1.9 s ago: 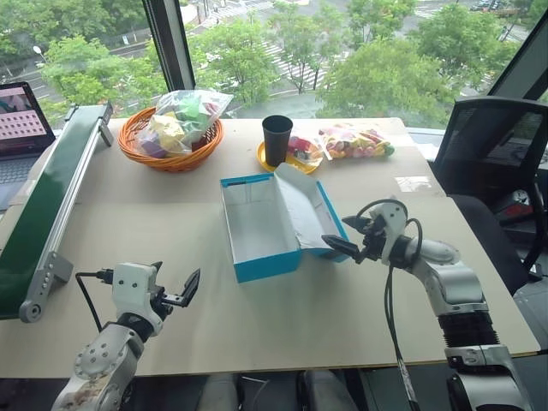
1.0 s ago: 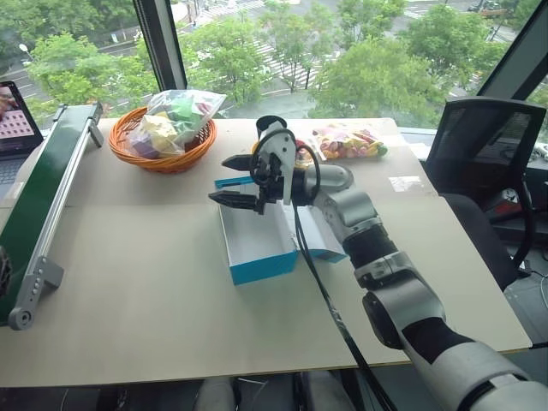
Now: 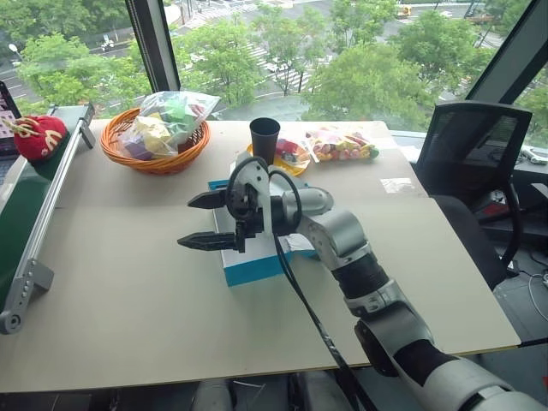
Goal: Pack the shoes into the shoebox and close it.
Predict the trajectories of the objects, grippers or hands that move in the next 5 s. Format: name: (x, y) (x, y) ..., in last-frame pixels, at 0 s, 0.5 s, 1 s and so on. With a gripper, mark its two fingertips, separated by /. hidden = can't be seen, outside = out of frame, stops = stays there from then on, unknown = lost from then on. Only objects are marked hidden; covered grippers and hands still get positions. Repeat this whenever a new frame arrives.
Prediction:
red shoe with yellow laces: (39, 138) (26, 164) (12, 194) (3, 222) (59, 143) (193, 98) (238, 119) (241, 123) (249, 148) (265, 185) (282, 221)
blue shoebox with hinged lid: (277, 226) (277, 226) (277, 226) (277, 226) (277, 226) (277, 226) (277, 226) (277, 226) (280, 225) (284, 222) (288, 220)
left gripper: outside (0, 235)/(7, 239) (0, 237)/(8, 242) (0, 236)/(6, 244) (45, 160)/(79, 168) (170, 123)/(207, 131) (214, 144)/(246, 152) (222, 149)/(256, 156) (207, 169)/(246, 177) (190, 202)/(228, 209) (173, 235)/(211, 241)
right gripper: (187, 204)/(176, 241) (199, 206)/(189, 243) (218, 210)/(207, 244) (227, 209)/(215, 242) (224, 181)/(210, 199) (247, 120)/(236, 127) (266, 92)/(258, 89) (270, 96)/(263, 96) (269, 122)/(264, 126) (271, 157)/(270, 163) (274, 192)/(277, 200)

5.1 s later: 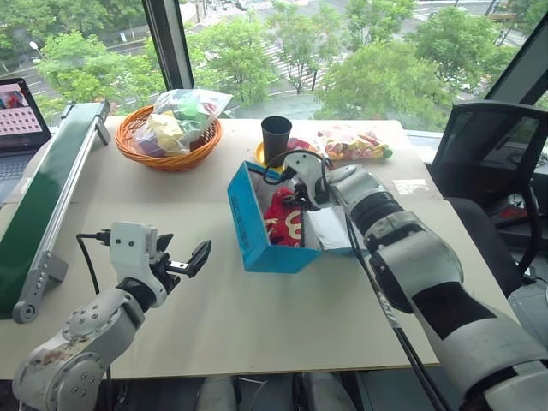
red shoe with yellow laces: (283, 221) (272, 227) (265, 229) stops
red shoe with yellow laces: hidden hidden hidden (21, 93) (42, 125) (31, 150) (21, 175) (6, 210) (0, 247) (65, 205) (146, 140)
blue shoebox with hinged lid: (288, 220) (284, 224) (277, 226) stops
left gripper: (173, 235)/(211, 240) (156, 230)/(195, 236) (93, 233)/(126, 237) (0, 241)/(22, 241) outside outside outside outside outside outside outside
right gripper: (272, 182)/(281, 201) (258, 164)/(254, 188) (241, 165)/(232, 194) (217, 183)/(209, 217) (210, 191)/(200, 225) (211, 194)/(200, 228) (211, 198)/(200, 231) (207, 203)/(195, 237) (207, 205)/(195, 240) (209, 175)/(199, 199) (209, 137)/(200, 148)

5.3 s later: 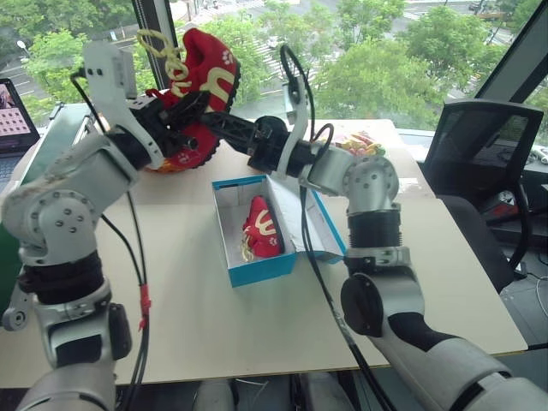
red shoe with yellow laces: (265, 229) (265, 229) (265, 229) (265, 229) (266, 230) (267, 231) (268, 231) (271, 234) (273, 236) (269, 239) (268, 235)
red shoe with yellow laces: (195, 101) (211, 111) (211, 133) (234, 182) (243, 205) (246, 221) (248, 233) (250, 235) (253, 238) (248, 243) (245, 240)
left gripper: (190, 89)/(210, 92) (204, 101)/(223, 104) (192, 134)/(222, 143) (184, 219)/(203, 240) (186, 244)/(203, 267) (190, 252)/(209, 274) (194, 258)/(214, 279) (196, 256)/(215, 278) (197, 255)/(217, 277) stops
right gripper: (209, 114)/(200, 117) (225, 102)/(217, 104) (225, 116)/(218, 117) (241, 162)/(236, 165) (241, 188)/(239, 193) (237, 208)/(238, 215) (237, 221)/(241, 229) (241, 222)/(244, 231) (244, 223)/(247, 233) (239, 220)/(244, 230) (241, 196)/(241, 215)

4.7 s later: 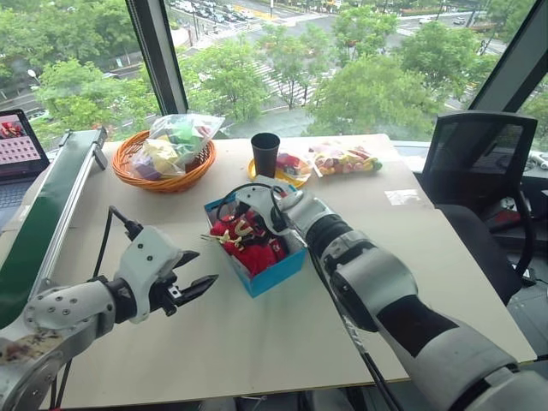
red shoe with yellow laces: (268, 240) (267, 231) (267, 230) (268, 229) stops
red shoe with yellow laces: (246, 245) (244, 236) stops
blue shoebox with hinged lid: (271, 236) (270, 229) (270, 228) (271, 226) (271, 224) (273, 224) (274, 224) (275, 223) (275, 219) (279, 209) (266, 207)
left gripper: (200, 253)/(219, 275) (201, 254)/(219, 277) (199, 254)/(217, 277) (195, 253)/(213, 275) (185, 244)/(204, 266) (191, 232)/(208, 255) (197, 221)/(213, 243) (201, 216)/(216, 239) (198, 214)/(213, 237) (198, 212)/(212, 236) (194, 210)/(209, 233)
right gripper: (237, 218)/(242, 228) (244, 181)/(241, 206) (242, 188)/(241, 211) (238, 206)/(240, 223) (244, 220)/(246, 232) (290, 218)/(288, 228) (337, 215)/(330, 223) (340, 242)/(334, 248) (315, 239)/(310, 242) (318, 206)/(312, 206) (310, 177)/(304, 177)

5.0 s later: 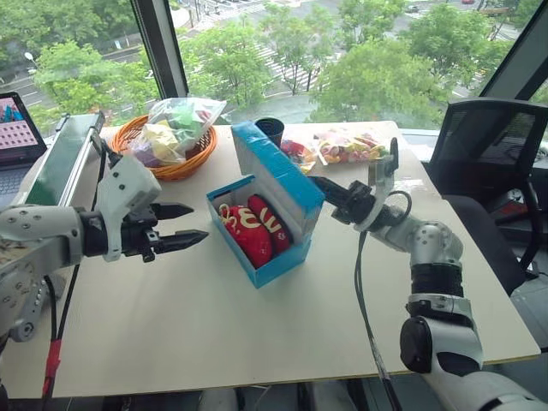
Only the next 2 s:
blue shoebox with hinged lid: (266, 207) (256, 229) stops
left gripper: (194, 210)/(209, 233) (192, 218)/(207, 241) (189, 227)/(206, 248) (194, 235)/(212, 256) (198, 244)/(217, 260)
right gripper: (310, 177)/(304, 177) (271, 212)/(265, 215) (243, 224)/(235, 230) (261, 216)/(253, 229) (309, 200)/(300, 223)

